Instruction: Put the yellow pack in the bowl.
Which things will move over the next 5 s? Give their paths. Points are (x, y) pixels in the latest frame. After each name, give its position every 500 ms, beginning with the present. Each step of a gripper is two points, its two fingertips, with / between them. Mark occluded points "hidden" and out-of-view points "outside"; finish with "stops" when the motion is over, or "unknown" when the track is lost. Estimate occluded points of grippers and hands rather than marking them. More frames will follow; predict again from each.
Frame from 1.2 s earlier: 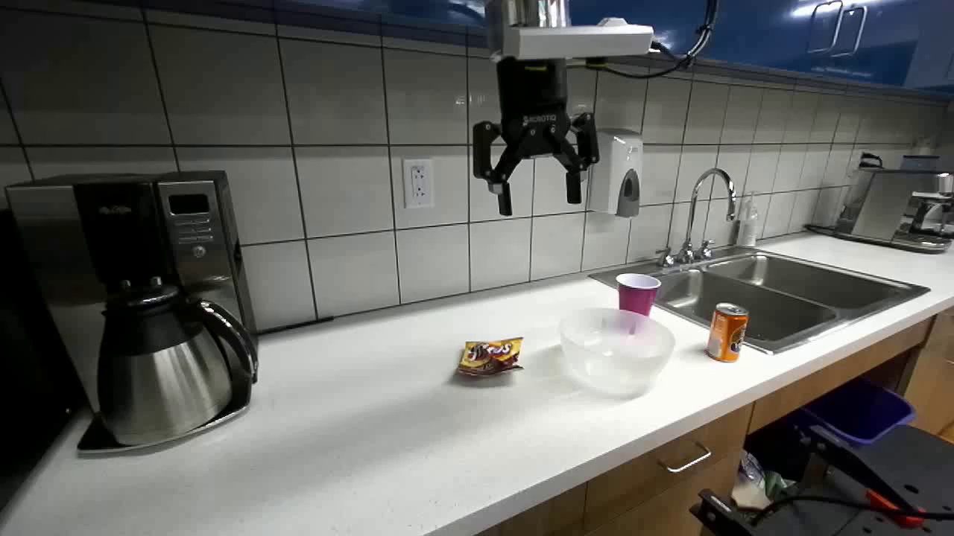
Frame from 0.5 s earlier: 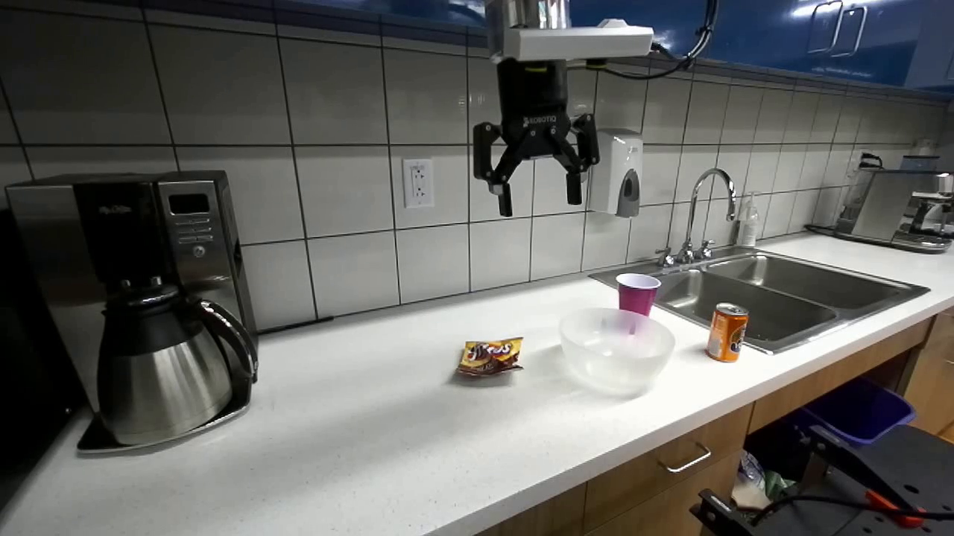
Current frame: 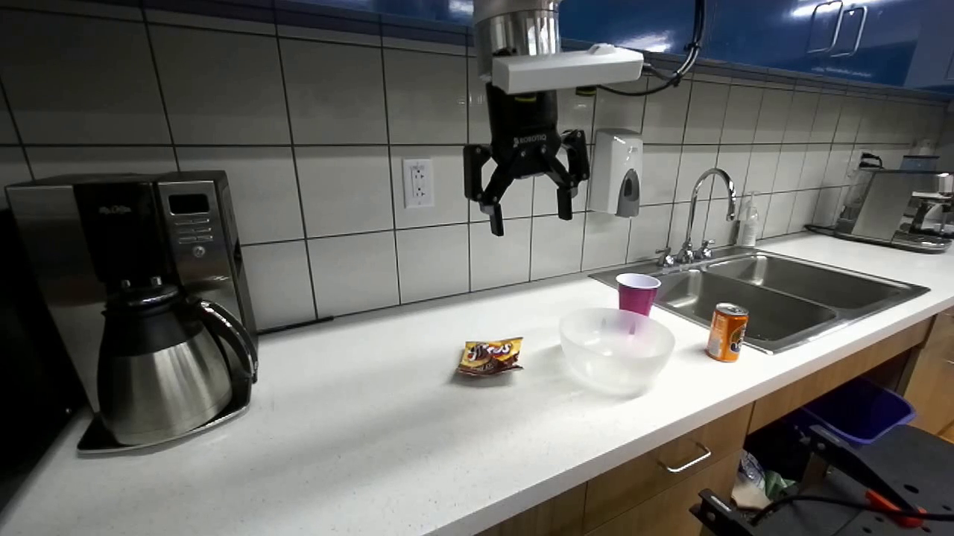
yellow snack pack: (490, 357) (490, 357) (490, 357) (490, 357) (490, 357) (490, 357) (490, 357) (490, 357) (494, 356) (490, 342) (478, 320)
gripper: (561, 218)/(501, 233) (548, 244)/(493, 260) (542, 283)/(491, 300) (529, 312)/(481, 329) (516, 330)/(470, 348) (507, 338)/(463, 355) (512, 343)/(469, 359) (514, 346)/(472, 360) (504, 352)/(488, 357) (498, 351)/(497, 351) (485, 331)/(485, 332)

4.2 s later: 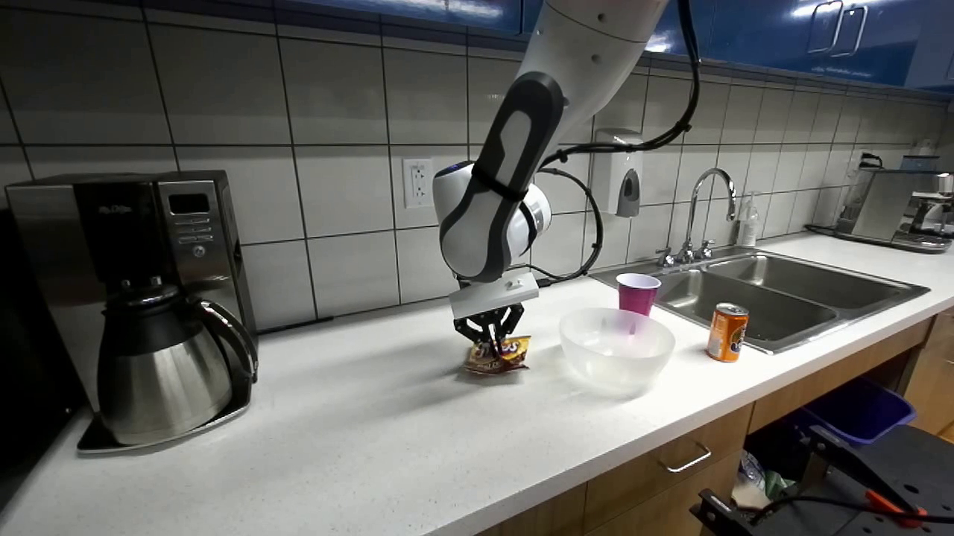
yellow snack pack: (496, 356) (485, 334) (474, 311) (473, 282) (491, 259) (534, 261) (576, 276) (599, 301) (612, 327) (616, 358) (616, 365)
gripper: (500, 352)/(494, 355) (496, 348)/(496, 348) (476, 315)/(475, 315) (466, 272)/(465, 272) (488, 252)/(487, 253) (531, 251)/(530, 251) (576, 269)/(576, 269) (601, 297)/(601, 297) (614, 328)/(614, 328) (620, 341)/(607, 344) (618, 324)/(578, 335)

